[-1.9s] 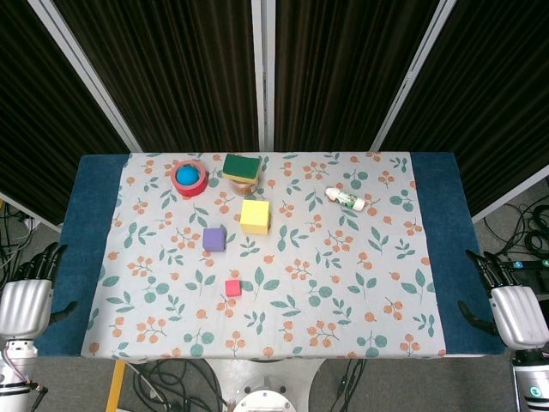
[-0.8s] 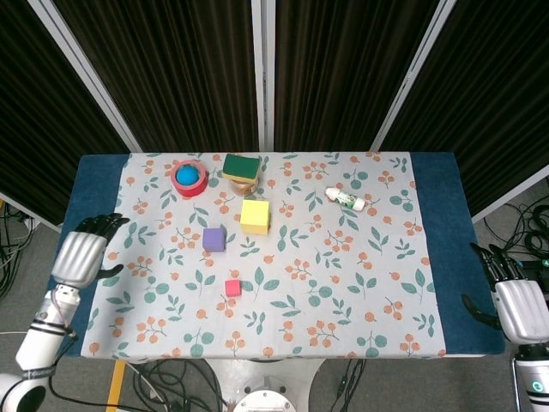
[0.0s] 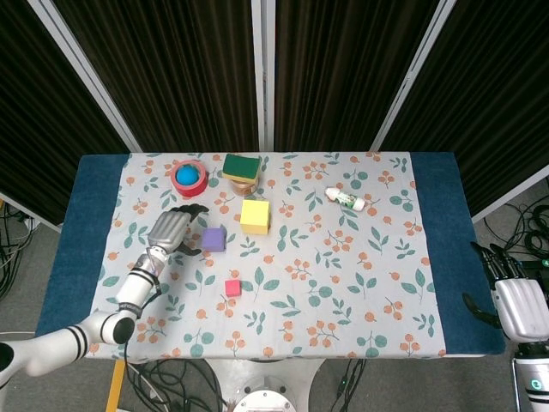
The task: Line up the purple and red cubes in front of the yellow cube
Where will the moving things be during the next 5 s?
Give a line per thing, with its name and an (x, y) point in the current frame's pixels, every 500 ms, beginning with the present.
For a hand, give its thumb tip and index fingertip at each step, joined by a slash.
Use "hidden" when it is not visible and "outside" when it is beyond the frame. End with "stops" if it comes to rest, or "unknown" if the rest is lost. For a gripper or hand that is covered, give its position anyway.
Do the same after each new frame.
purple cube: (214, 239) (214, 239) (236, 250) (249, 252) (253, 251) (254, 251) hidden (254, 251) hidden hidden hidden
left robot hand: (200, 251)/(208, 210) (211, 252)/(214, 226) (234, 262)/(237, 237) (247, 263)/(252, 240) (252, 262)/(259, 238) (253, 264)/(268, 239) (255, 265)/(279, 251) (254, 261)/(276, 250) (268, 259)/(301, 245) (268, 259)/(301, 245) (264, 256)/(295, 241)
right robot hand: (464, 294)/(472, 242) (466, 294)/(474, 243) (469, 297)/(477, 246) (472, 298)/(480, 248) (474, 300)/(483, 249) (475, 302)/(484, 250) (479, 303)/(488, 252) (480, 304)/(491, 251) (484, 304)/(495, 251) (487, 305)/(499, 253) (488, 305)/(501, 253)

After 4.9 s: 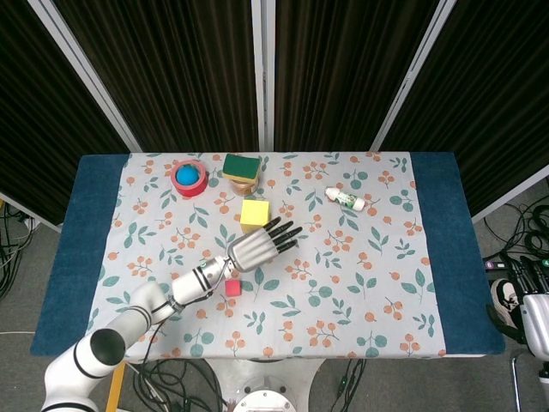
left robot hand: (265, 257)/(297, 242) (260, 253)/(290, 238) (259, 249)/(287, 233) (261, 247)/(289, 230) (259, 249)/(288, 231) (252, 261)/(281, 243) (234, 287)/(257, 276) (227, 291)/(248, 283) (232, 286)/(252, 281) (242, 274)/(263, 270) (251, 263)/(273, 259)

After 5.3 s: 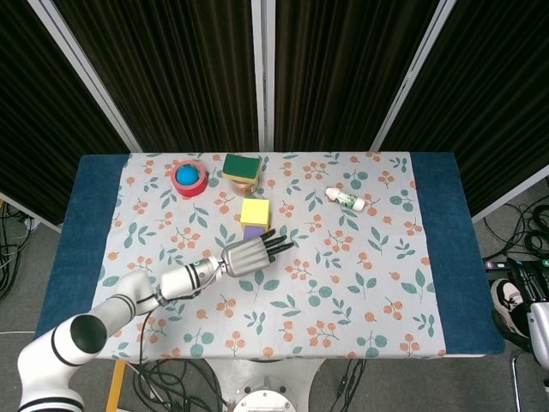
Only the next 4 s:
left robot hand: (254, 262)/(275, 259) (255, 261)/(277, 257) (259, 267)/(294, 245) (270, 263)/(305, 238) (268, 261)/(302, 241) (265, 261)/(298, 242) (263, 260)/(297, 242) (246, 255)/(273, 225) (220, 246)/(235, 199)
right robot hand: (494, 311)/(507, 259) (497, 312)/(511, 260) (494, 311)/(508, 259) (495, 311)/(511, 260) (496, 312)/(512, 260) (497, 312)/(514, 261) (498, 313)/(515, 262) (493, 310)/(507, 260) (485, 305)/(493, 255)

